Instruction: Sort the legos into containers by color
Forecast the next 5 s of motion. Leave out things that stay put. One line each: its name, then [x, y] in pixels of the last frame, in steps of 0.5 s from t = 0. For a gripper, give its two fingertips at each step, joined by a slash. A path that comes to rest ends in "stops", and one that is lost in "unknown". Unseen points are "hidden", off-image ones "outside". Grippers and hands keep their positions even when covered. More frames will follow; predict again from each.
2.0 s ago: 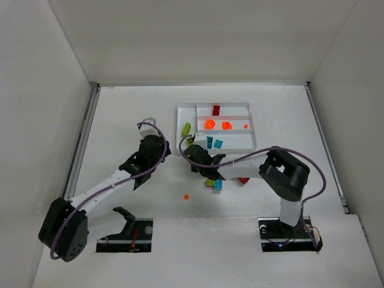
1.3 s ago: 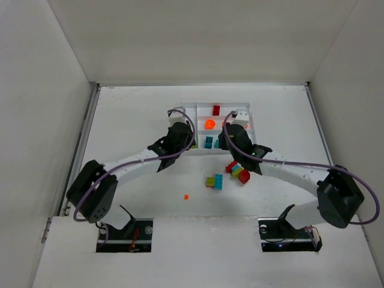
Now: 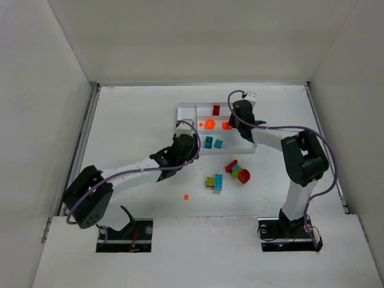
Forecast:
robot's left gripper: [190, 147]/[197, 147] [183, 185]/[191, 187] [183, 197]/[191, 200] [183, 196]/[188, 197] [187, 179]/[191, 180] [207, 130]/[211, 129] [205, 122]/[210, 122] [197, 127]/[204, 127] [183, 152]/[191, 152] [184, 165]/[192, 165] [182, 173]/[194, 172]
robot's right gripper: [232, 119]/[237, 120] [233, 118]/[240, 120] [230, 122]/[237, 123] [231, 122]/[238, 123] [238, 121]/[246, 123] [235, 139]/[244, 141] [233, 140]/[242, 141] [228, 144]/[232, 144] [208, 180]/[222, 177] [212, 188]/[225, 185] [215, 185]/[222, 184]

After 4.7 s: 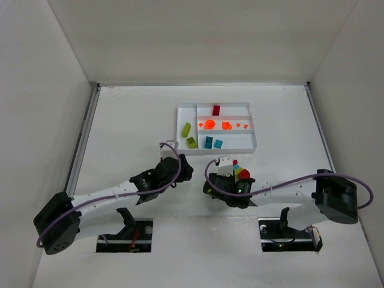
long teal brick: hidden [212, 164] [208, 163] [208, 160] [216, 146] hidden hidden hidden hidden hidden hidden
square lime green brick: hidden [205, 166] [202, 166] [198, 164] [191, 163] [192, 162] [194, 161] [195, 157] [194, 150] stops
flat red rectangular brick: hidden [207, 168] hidden [200, 163] [193, 163] [194, 163] [195, 162] [197, 158] [197, 152] [199, 152] [201, 150]
robot's left gripper: [183, 169]/[192, 168] [183, 171]/[196, 168] [193, 166]/[203, 162] [195, 163]/[201, 161] [184, 161]/[189, 158] [184, 160]/[191, 158] [189, 160]/[195, 158] [190, 156]/[196, 153] [190, 151]/[194, 148] [193, 150]/[196, 147] [190, 150]/[194, 145]
robot's right gripper: [214, 187]/[224, 185] [212, 178]/[219, 178] [205, 171]/[212, 170] [203, 168]/[210, 167] [216, 148]/[222, 148] [228, 142]/[234, 143] [224, 141]/[233, 143] [221, 144]/[228, 144] [205, 150]/[214, 150] [201, 147]/[205, 148] [204, 144]/[206, 145]

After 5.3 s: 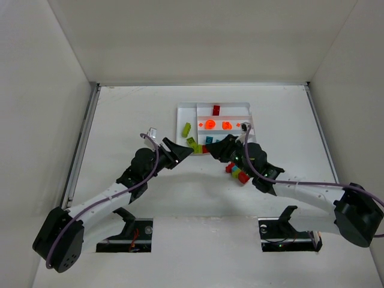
square lime green brick: [197, 149] [195, 149] [196, 150] [194, 148] [187, 142] [186, 145] hidden hidden hidden hidden hidden
flat red rectangular brick: [202, 149] [200, 149] [201, 151] [205, 148] [219, 134] [228, 108] stops
robot's left gripper: [186, 154]/[192, 149] [190, 153]/[199, 151] [190, 152]/[199, 151] [192, 150]/[197, 150] [185, 142]/[190, 141] [183, 146]/[188, 145] [182, 146]/[188, 145] [185, 133]/[192, 133] [185, 116]/[191, 116] [181, 115]/[191, 115] [189, 134]/[200, 135]
robot's right gripper: [206, 145]/[209, 145] [203, 146]/[207, 146] [203, 146]/[207, 146] [204, 145]/[207, 146] [224, 130]/[228, 131] [230, 103]/[234, 106] [228, 104]/[238, 109] [234, 110]/[241, 113] [224, 135]/[233, 137] [227, 156]/[243, 158] [235, 170]/[254, 171]

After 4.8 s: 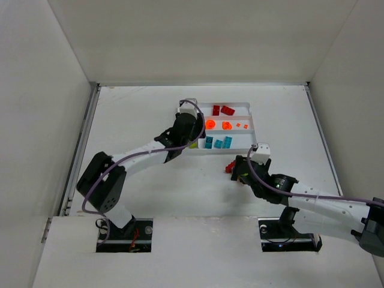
rounded red brick: [244, 176] [244, 176] [241, 178] hidden [224, 172] [213, 171] [203, 171] [203, 171] [204, 169] [208, 164] [223, 149]
long red studded brick: [231, 166] [231, 166] [230, 166] hidden [219, 156] [207, 154] [196, 153] [195, 153] [194, 150] [184, 147] [184, 147]
small teal brick: hidden hidden hidden hidden [221, 160] [210, 158] [200, 158] hidden hidden [187, 151] [188, 152]
curved lime green brick: hidden hidden hidden [233, 174] [225, 168] [209, 163] [199, 164] [198, 163] [197, 161] [188, 156] [188, 157]
robot's left gripper: [192, 126]/[204, 126] [182, 144]/[193, 144] [179, 145]/[190, 145] [180, 148]/[191, 147] [184, 156]/[195, 154] [186, 159]/[198, 157] [190, 160]/[200, 157] [194, 159]/[201, 157] [195, 157]/[200, 155] [183, 151]/[187, 149] [183, 151]/[187, 149]
robot's right gripper: [233, 168]/[252, 170] [236, 170]/[253, 171] [228, 171]/[243, 171] [231, 178]/[243, 178] [227, 175]/[234, 174] [208, 168]/[214, 166] [200, 171]/[207, 168] [199, 170]/[205, 167] [201, 170]/[207, 166] [205, 165]/[211, 162] [223, 140]/[229, 141]

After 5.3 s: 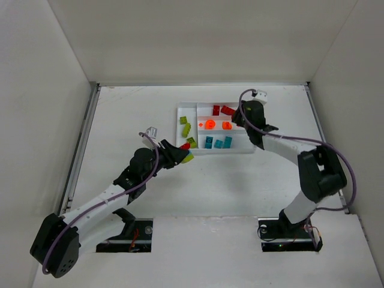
long red studded brick: [184, 148] [188, 152] [191, 156] [194, 158] [197, 159] [199, 159] [200, 160] [199, 160] [197, 157] stops
small teal brick: [188, 152] [192, 158] [194, 162] [197, 163] [199, 165] [201, 165] [201, 166] [201, 165] [201, 162] stops
curved lime green brick: [187, 158] [191, 163] [193, 167] [195, 169] [198, 171] [200, 171] [200, 172] [200, 171] [200, 168] stops
robot's left gripper: [183, 152]/[188, 151] [187, 156]/[192, 155] [189, 160]/[194, 160] [191, 164]/[195, 164] [197, 163]/[199, 163] stops
robot's right gripper: [234, 114]/[241, 116] [236, 103]/[242, 105] [238, 108]/[247, 112] [207, 145]/[217, 144] [205, 155]/[210, 149] [203, 155]/[206, 152] [200, 156]/[201, 155] [199, 157]/[199, 156] [200, 153]/[201, 153] stops

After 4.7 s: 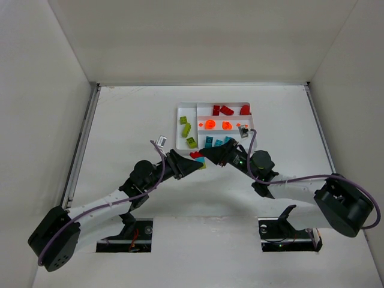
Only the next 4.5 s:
long red studded brick: [197, 155] [195, 157] [195, 156] [196, 149] [206, 122] [210, 107] [208, 108] stops
curved lime green brick: [200, 166] [198, 167] [199, 167] [200, 166] [196, 166] [186, 161] [183, 158] [182, 154] [185, 153] [187, 156]
robot's left gripper: [200, 164]/[202, 163] [199, 163]/[202, 162] [200, 162]/[202, 161] [201, 159]/[203, 158] [201, 167]/[204, 166] [183, 154]/[186, 152] [183, 154]/[186, 152] [182, 150]/[185, 147] [185, 148]/[186, 145] [190, 154]/[191, 152]
robot's right gripper: [199, 150]/[201, 150] [198, 152]/[199, 151] [198, 151]/[199, 151] [198, 145]/[200, 144] [206, 116]/[209, 116] [212, 100]/[216, 103] [207, 102]/[214, 107] [213, 113]/[223, 119] [190, 163]/[202, 159] [199, 155]/[209, 148]

